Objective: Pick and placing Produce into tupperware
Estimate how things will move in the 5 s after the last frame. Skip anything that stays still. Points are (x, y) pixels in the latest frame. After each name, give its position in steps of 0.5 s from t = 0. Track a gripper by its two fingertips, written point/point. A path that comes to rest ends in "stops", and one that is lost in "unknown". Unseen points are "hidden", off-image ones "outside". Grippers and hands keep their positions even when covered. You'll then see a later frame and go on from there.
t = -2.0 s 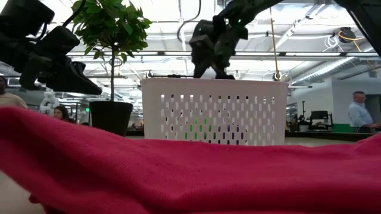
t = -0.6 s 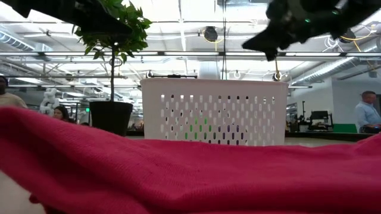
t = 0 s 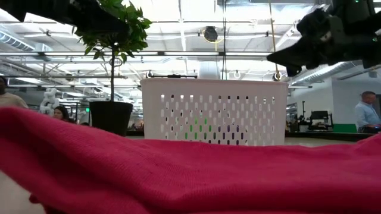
robot's left gripper: (130, 28)/(130, 27) (129, 33)/(128, 32) (141, 29)/(140, 29) (166, 9)/(165, 8) (191, 33)/(190, 32) (201, 67)/(201, 66) (215, 58)/(215, 58) (217, 69)/(217, 69) (210, 76)/(210, 76) (217, 90)/(215, 91) (227, 83)/(212, 89)
robot's right gripper: (268, 54)/(268, 54) (274, 61)/(274, 61) (275, 61)/(275, 61) (275, 61)/(275, 61) (275, 59)/(275, 59) (275, 61)/(275, 61) (275, 61)/(275, 61) (275, 66)/(275, 66) stops

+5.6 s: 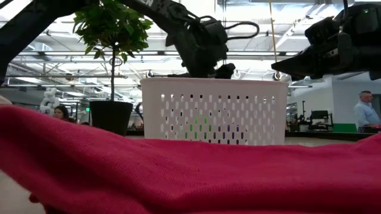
robot's left gripper: (232, 102)/(209, 113) (227, 118)/(198, 128) (230, 117)/(202, 129) (233, 125)/(204, 137) (230, 126)/(203, 138) (228, 127)/(202, 138) (223, 129)/(207, 136) (221, 129)/(209, 135) (226, 108)/(215, 115) (234, 47)/(226, 56) outside

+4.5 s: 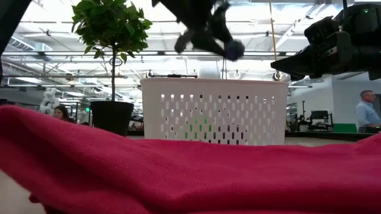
purple toy grapes: (234, 50) hidden hidden hidden hidden hidden (188, 30) (181, 46) (184, 54) (189, 62) (199, 72)
robot's left gripper: (234, 47)/(226, 56) outside outside outside outside outside (184, 40)/(180, 32) (178, 46)/(174, 39) (183, 44)/(180, 37) (189, 63)/(184, 57) (200, 71)/(195, 66)

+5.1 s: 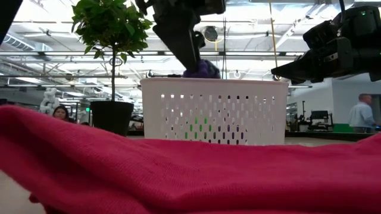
purple toy grapes: (201, 74) (197, 87) (192, 95) (190, 105) (190, 111) (189, 116) (187, 121) (185, 125) (186, 126) (188, 128) (189, 129)
robot's left gripper: (200, 77)/(195, 72) (199, 84)/(195, 80) (193, 93)/(189, 88) (190, 106)/(188, 102) (189, 108)/(191, 105) (188, 112)/(190, 109) (185, 127)/(186, 127) (187, 127)/(188, 126) (188, 129)/(189, 127) (185, 127)/(186, 123) (201, 91)/(202, 81)

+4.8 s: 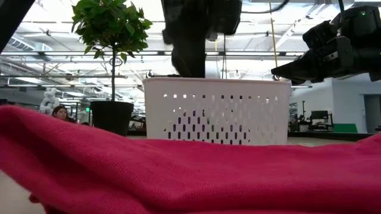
robot's left gripper: (199, 97)/(200, 87) (201, 89)/(201, 87) (204, 45)/(204, 45) outside outside outside (101, 26)/(101, 26) (89, 17)/(89, 17) (88, 30)/(88, 30) (90, 43)/(90, 43) (90, 60)/(90, 60)
robot's right gripper: (275, 74)/(275, 74) (275, 74)/(275, 74) (274, 63)/(274, 63) (281, 48)/(281, 48) (285, 35)/(285, 35) (285, 30)/(285, 30) (284, 39)/(284, 39) (287, 34)/(287, 34) (280, 48)/(280, 48) (282, 58)/(282, 58) (283, 58)/(283, 58)

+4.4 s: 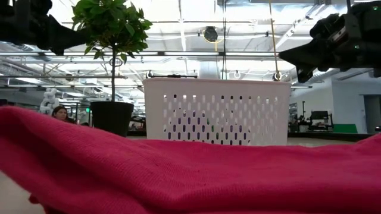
robot's left gripper: (89, 40)/(89, 40) (91, 58)/(91, 58) (83, 54)/(83, 54) stops

